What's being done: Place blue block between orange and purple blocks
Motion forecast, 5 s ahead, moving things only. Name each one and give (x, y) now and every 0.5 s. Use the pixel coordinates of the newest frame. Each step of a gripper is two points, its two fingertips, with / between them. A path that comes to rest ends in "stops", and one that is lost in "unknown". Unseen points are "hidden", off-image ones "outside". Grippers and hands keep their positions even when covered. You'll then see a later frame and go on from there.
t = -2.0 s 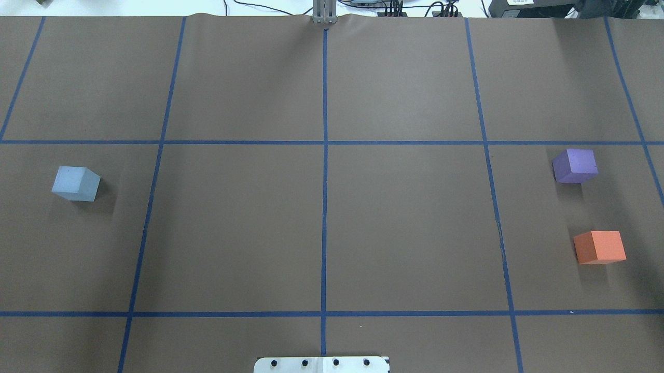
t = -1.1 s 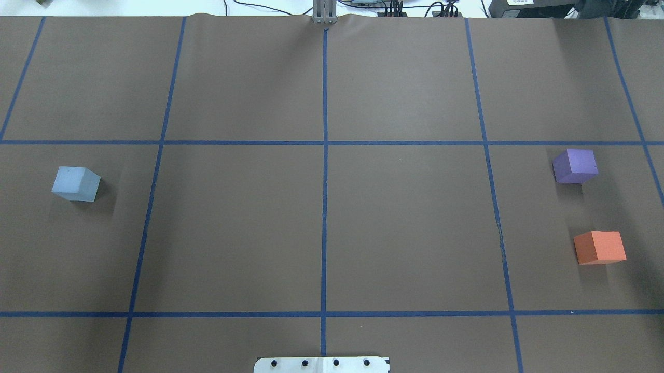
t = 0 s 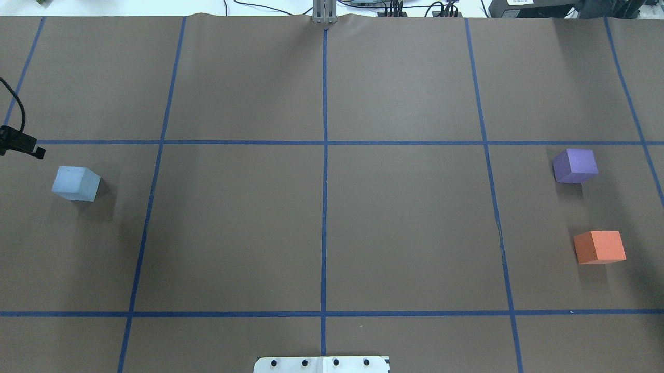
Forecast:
light blue block: (76, 183) (76, 183) (81, 183) (106, 181) (175, 178) (246, 179) (323, 212) (330, 218) stops
robot's left gripper: (14, 154)/(50, 157) (49, 173)/(87, 173) (64, 186)/(100, 189) (86, 185)/(109, 188) (131, 161)/(155, 163) (243, 186)/(268, 187) (310, 218)/(335, 218) (314, 222)/(347, 221) (307, 201)/(348, 199) (215, 161)/(260, 166) (40, 112)/(82, 130)
robot's right gripper: outside outside outside outside outside outside outside outside outside (627, 138)/outside (488, 147)/(531, 144)

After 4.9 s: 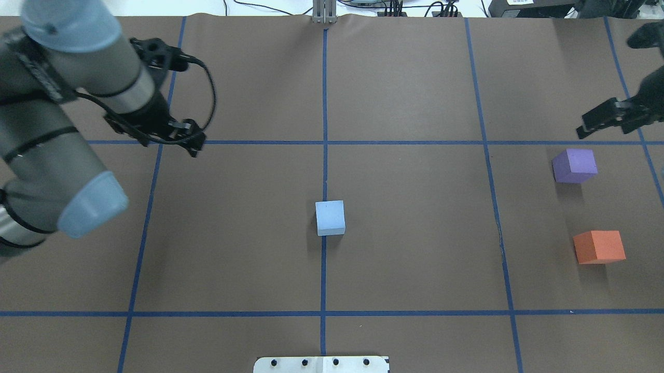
light blue block: (330, 218) (330, 218) (330, 218) (330, 218) (341, 210) (365, 194) (389, 178) (438, 163) (540, 170) (581, 186) (601, 200)
robot's left gripper: (79, 122)/(122, 137) outside outside outside outside outside outside outside stops
robot's right gripper: (519, 140)/(561, 137) (395, 173)/(438, 172) (329, 194)/(371, 192) (313, 213)/(352, 209) (312, 221)/(343, 217) (321, 212)/(344, 209) (361, 184)/(387, 182) (452, 161)/(479, 158) (542, 175)/(568, 171) (581, 196)/(605, 196) (586, 201)/(608, 203)

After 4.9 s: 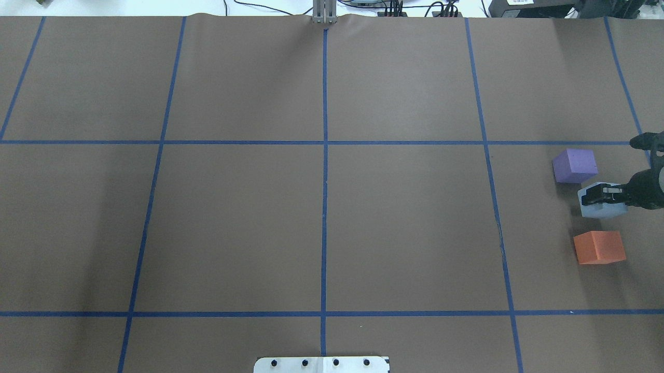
light blue block: (603, 200) (595, 201) stops
robot's right gripper: (587, 201)/(609, 203) (576, 201)/(607, 203) (571, 202)/(607, 202) (602, 190)/(638, 186) outside outside outside stops

